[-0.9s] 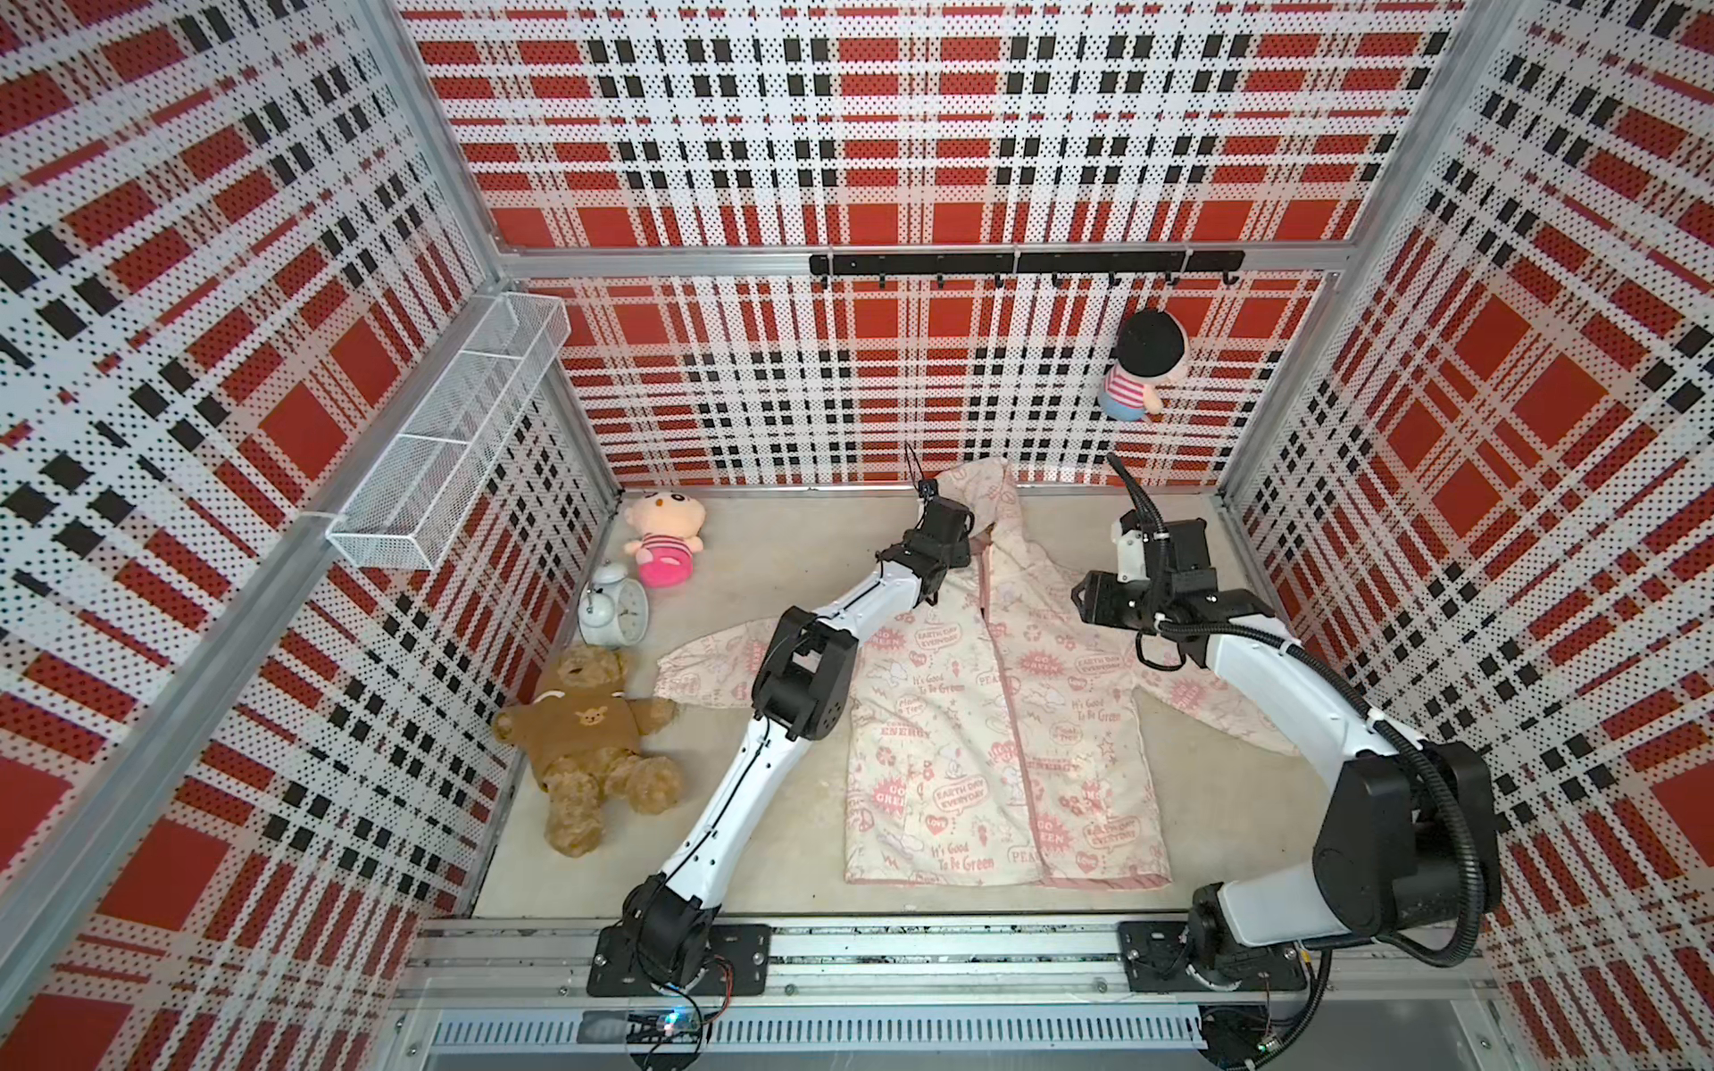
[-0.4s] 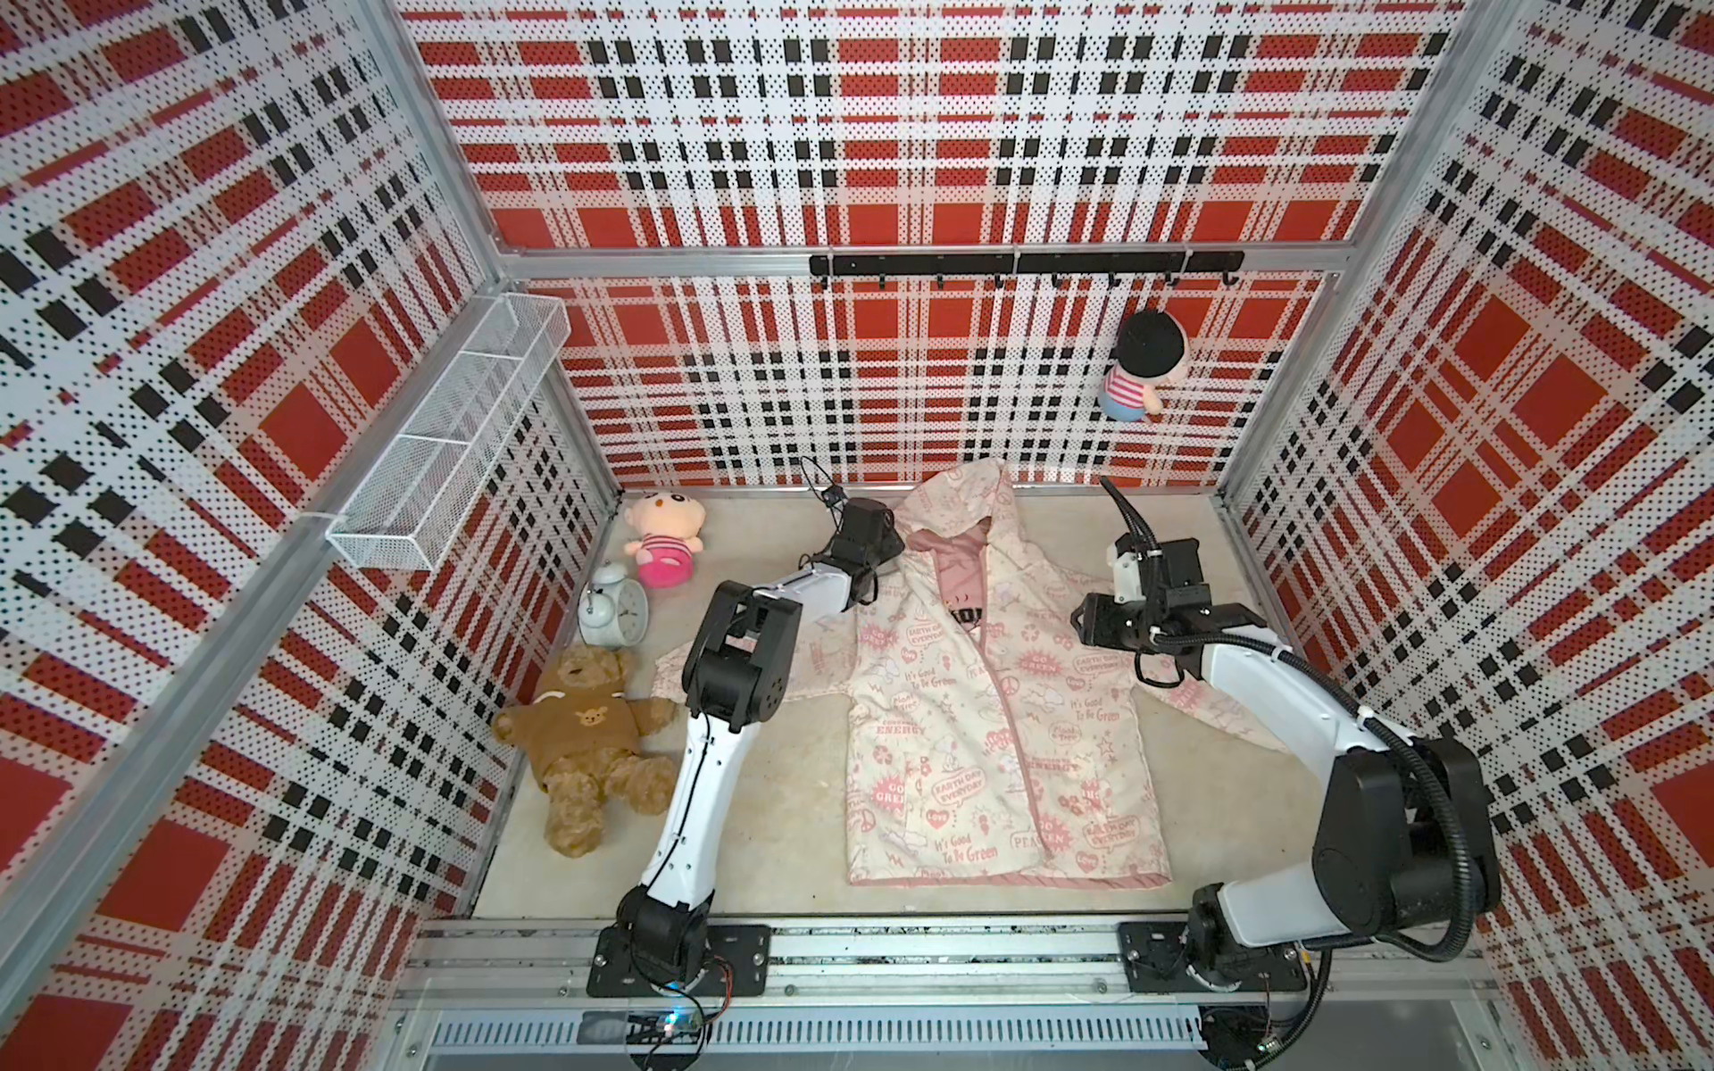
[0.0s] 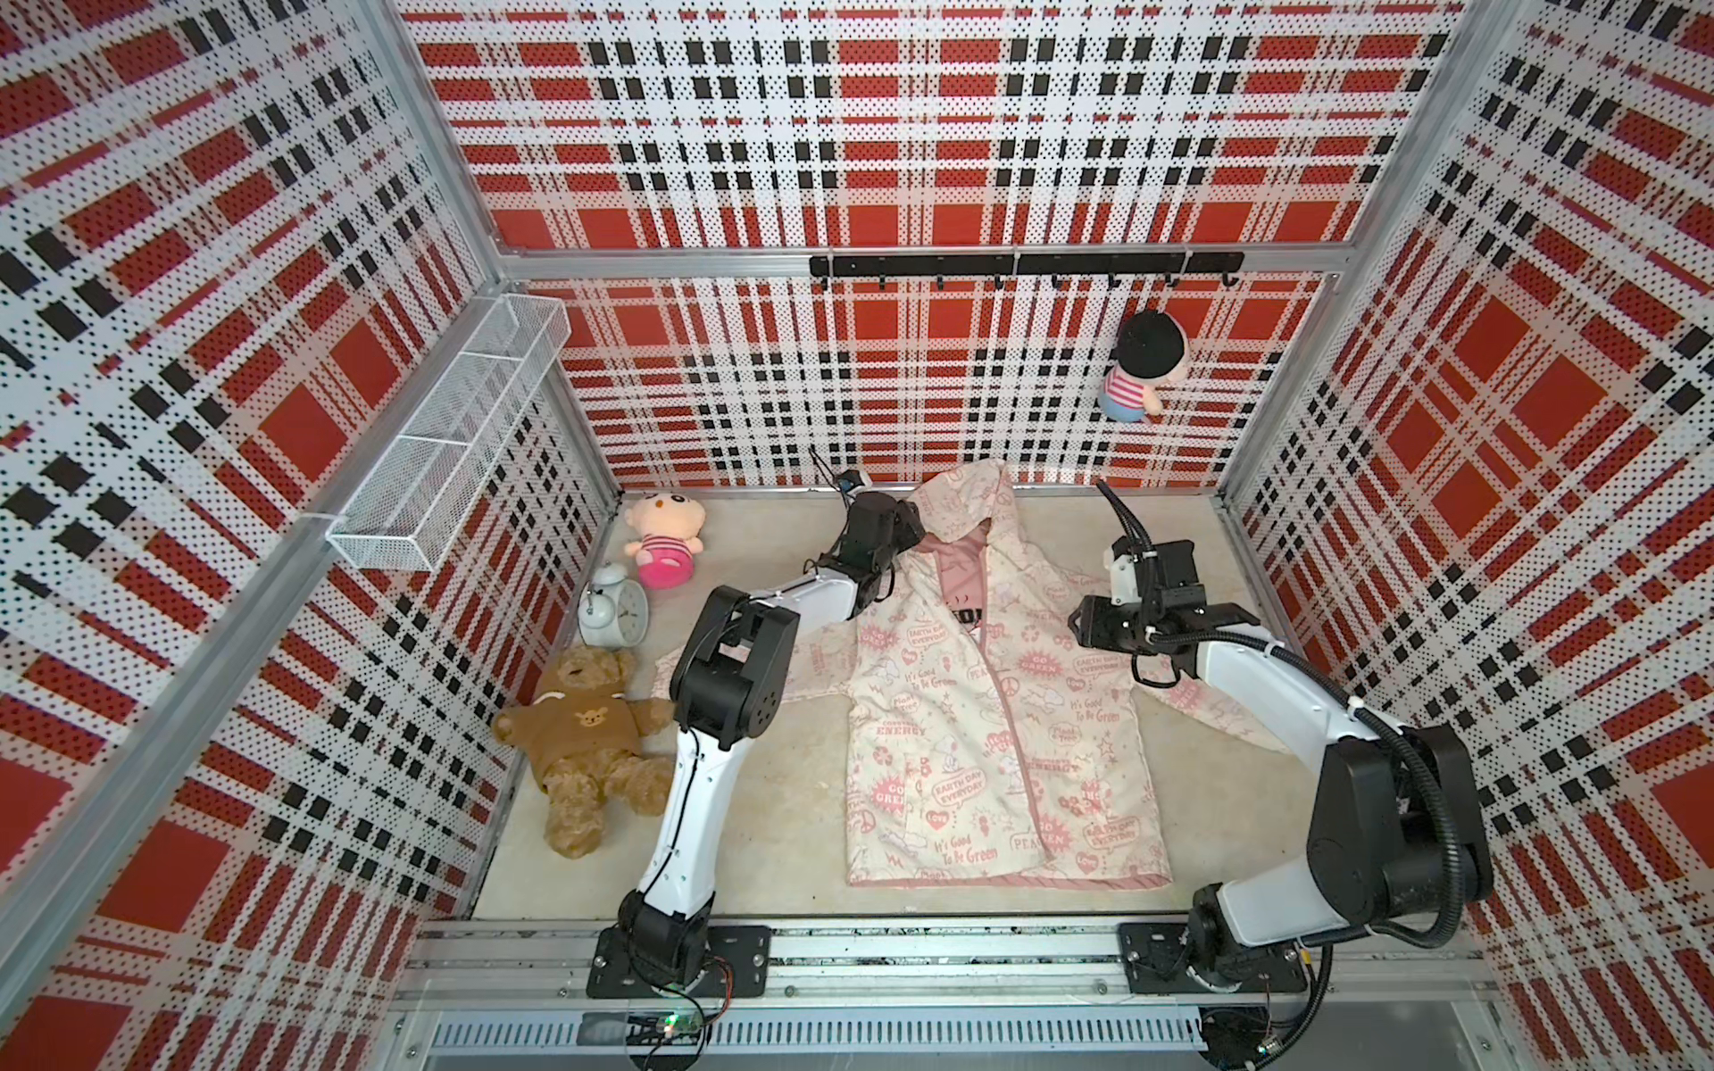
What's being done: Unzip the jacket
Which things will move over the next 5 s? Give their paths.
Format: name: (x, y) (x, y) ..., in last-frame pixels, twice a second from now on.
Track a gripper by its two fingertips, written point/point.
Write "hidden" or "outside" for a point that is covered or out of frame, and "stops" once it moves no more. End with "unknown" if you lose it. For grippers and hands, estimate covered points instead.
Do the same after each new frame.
robot's left gripper: (891, 520)/(917, 507) (862, 548)/(891, 536) (851, 653)/(877, 641) (863, 659)/(886, 647) (862, 666)/(884, 654) (859, 669)/(881, 657) (858, 671)/(880, 659) (857, 674)/(885, 659) (840, 675)/(885, 656) (822, 684)/(869, 665) (812, 692)/(860, 673)
robot's right gripper: (1069, 621)/(1096, 625) (989, 604)/(1018, 609) (939, 552)/(962, 562) (922, 539)/(939, 547) (923, 553)/(937, 560) (932, 566)/(935, 567) (957, 550)/(960, 550) (968, 527)/(971, 526) (979, 588)/(1016, 581) (1016, 712)/(1055, 717) (1005, 802)/(1039, 808)

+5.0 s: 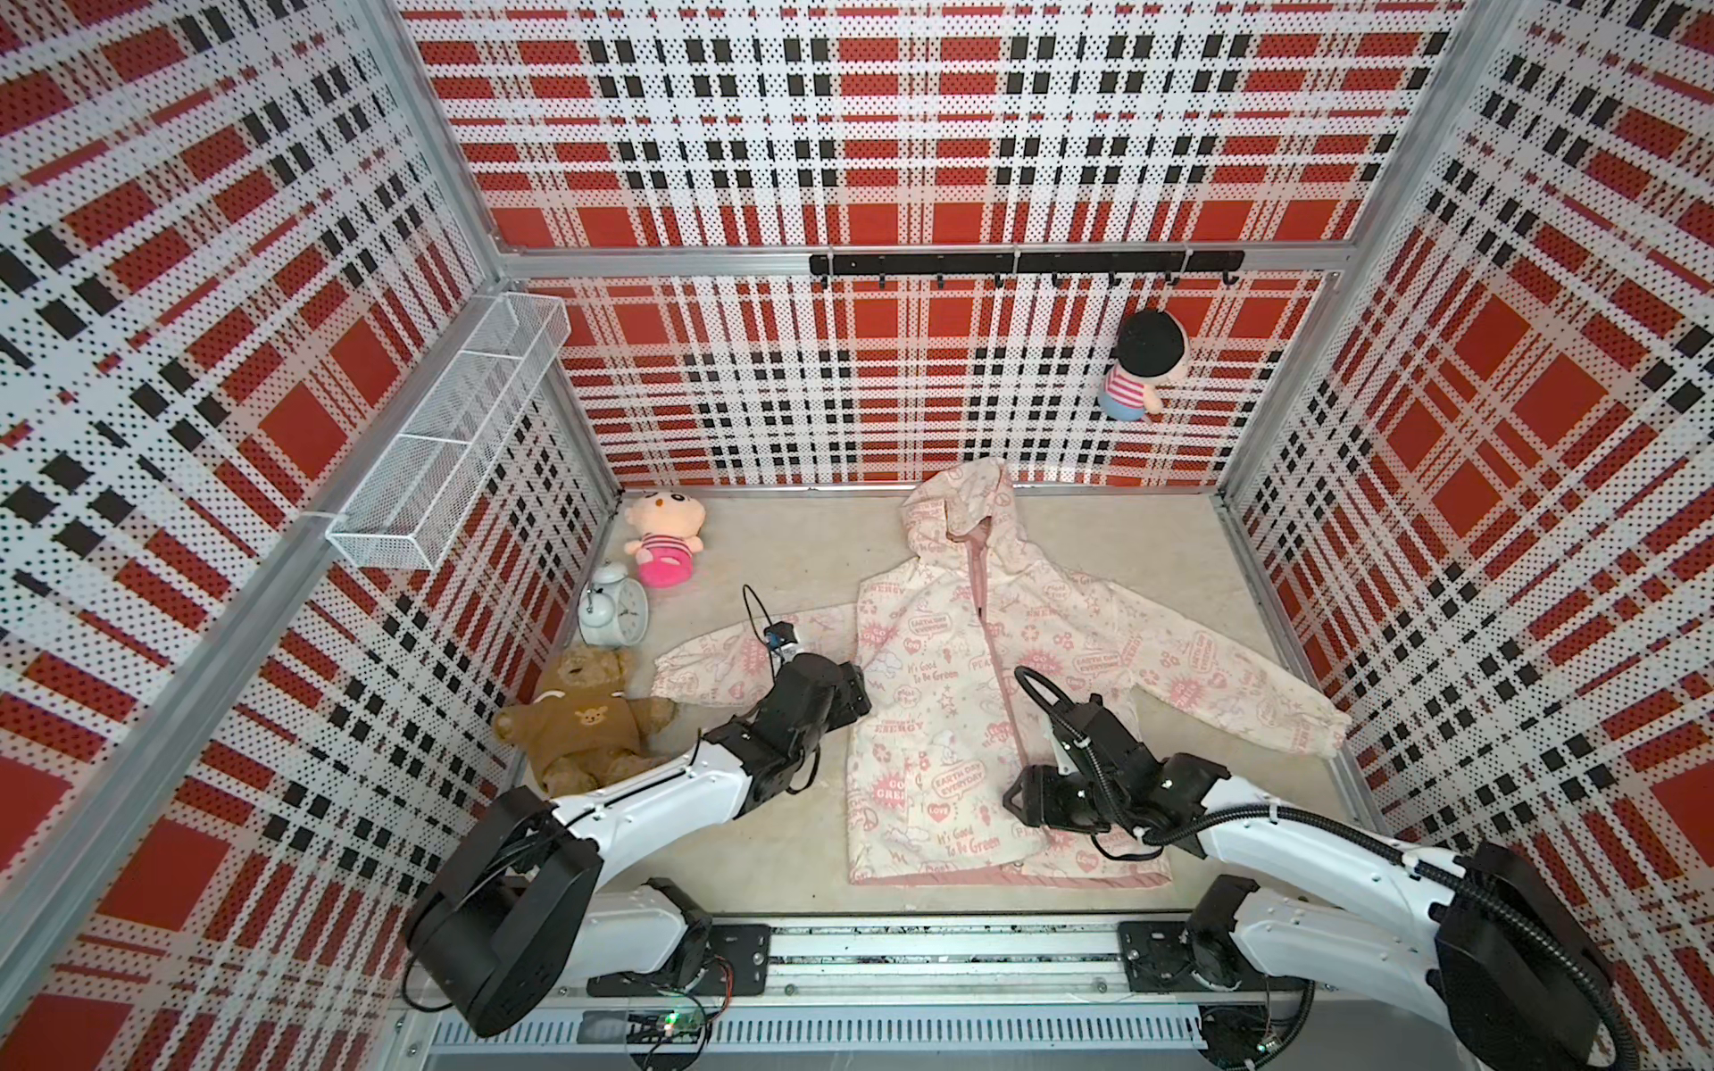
robot's left gripper: (812, 692)/(860, 673) (812, 691)/(859, 673) (811, 692)/(858, 675) (807, 694)/(855, 676) (801, 695)/(849, 677) (799, 694)/(846, 676) (797, 693)/(845, 675) (778, 672)/(833, 655) (675, 610)/(737, 581) (581, 654)/(639, 609) (613, 665)/(679, 628)
robot's right gripper: (1005, 802)/(1039, 808) (1018, 823)/(1051, 830) (1017, 839)/(1024, 840) (991, 844)/(994, 845) (943, 846)/(945, 846) (923, 820)/(926, 820) (980, 883)/(1007, 885) (1071, 773)/(1117, 786) (1110, 619)/(1180, 636) (1134, 642)/(1203, 652) (1124, 617)/(1192, 623)

